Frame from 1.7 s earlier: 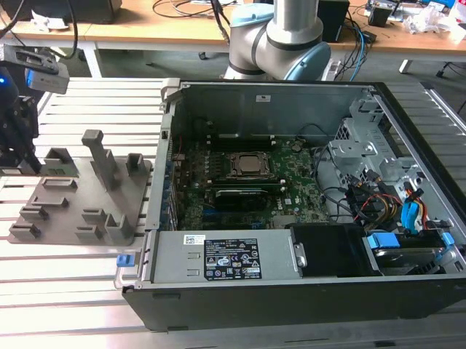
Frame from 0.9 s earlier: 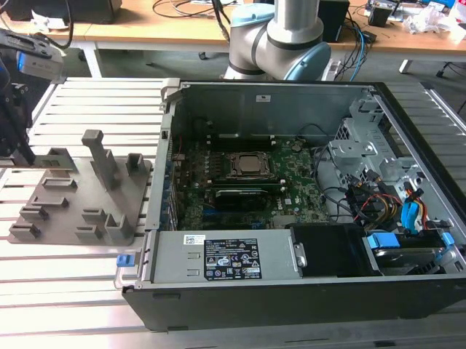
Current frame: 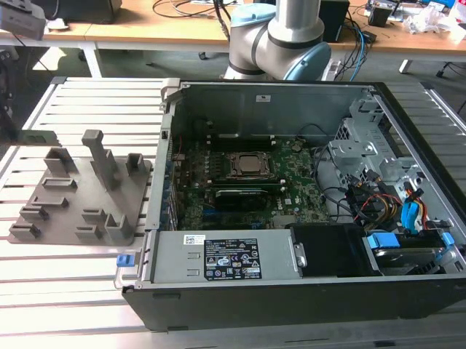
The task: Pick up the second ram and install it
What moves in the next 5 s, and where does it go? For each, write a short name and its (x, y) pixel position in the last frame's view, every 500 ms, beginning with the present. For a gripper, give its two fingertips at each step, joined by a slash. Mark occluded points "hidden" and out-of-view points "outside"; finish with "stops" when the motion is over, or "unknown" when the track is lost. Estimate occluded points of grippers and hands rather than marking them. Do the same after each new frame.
green RAM stick: (5, 137) (11, 133) (16, 129) (24, 126) (43, 126) (62, 126) (83, 126) (107, 126) (122, 126) (141, 126) (162, 126)
gripper: (18, 152)/(17, 154) (10, 141)/(9, 143) (16, 141)/(15, 143) (33, 140)/(32, 142) (51, 140)/(50, 142) (68, 140)/(67, 141) (89, 139)/(88, 141) (111, 138)/(110, 140) (125, 138)/(125, 140) (143, 138)/(143, 140) (167, 137)/(166, 139)

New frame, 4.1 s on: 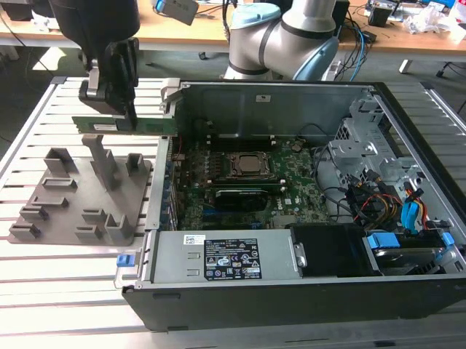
green RAM stick: (125, 126) (145, 126) (166, 126) (186, 126) (206, 126) (225, 125) (242, 124) (257, 124) (266, 123) (270, 119) (269, 115)
gripper: (129, 138)/(129, 140) (149, 138)/(148, 139) (172, 137)/(171, 139) (187, 137)/(187, 138) (204, 136)/(203, 138) (227, 135)/(226, 137) (242, 133)/(242, 135) (257, 133)/(257, 135) (267, 132)/(267, 134) (270, 129)/(270, 130) (268, 119)/(268, 120)

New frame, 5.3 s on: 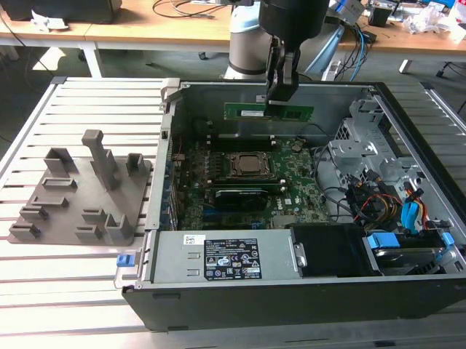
green RAM stick: (268, 113) (269, 115) (270, 117) (270, 121) (270, 124) (270, 126) (270, 127) (270, 128) (270, 130) (269, 132) (268, 134)
gripper: (268, 119)/(268, 120) (268, 121)/(268, 123) (269, 124)/(269, 125) (270, 127)/(270, 129) (270, 131)/(270, 132) (270, 133)/(270, 134) (269, 133)/(270, 135) (269, 133)/(270, 135) (269, 134)/(269, 136) (269, 137)/(269, 139) (268, 139)/(269, 141)

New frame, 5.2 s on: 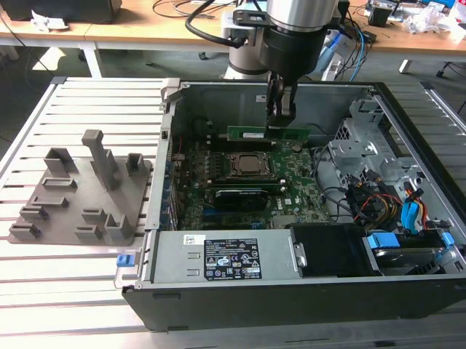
green RAM stick: (268, 135) (267, 137) (267, 139) (267, 141) (267, 144) (266, 147) (265, 151) (265, 151) stops
gripper: (268, 140)/(268, 142) (268, 143)/(268, 144) (268, 144)/(268, 146) (267, 147)/(267, 148) (267, 150)/(267, 151) (266, 152)/(266, 153) (266, 154)/(266, 156) (266, 157)/(266, 158) stops

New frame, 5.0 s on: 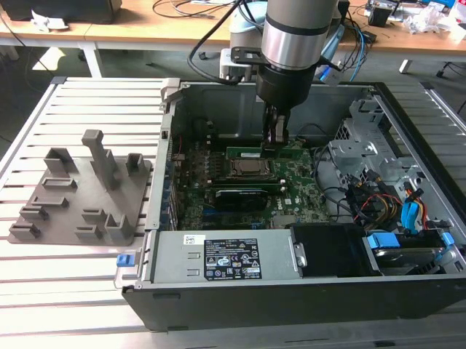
green RAM stick: (264, 154) (260, 158) (257, 161) (253, 164) (250, 168) (248, 170) (247, 173) (247, 175) stops
gripper: (265, 159)/(265, 161) (265, 161)/(265, 162) (264, 163)/(265, 165) (256, 168)/(256, 170) (253, 172)/(253, 173) (250, 174)/(250, 176) (249, 177)/(249, 179) (248, 180)/(248, 182) stops

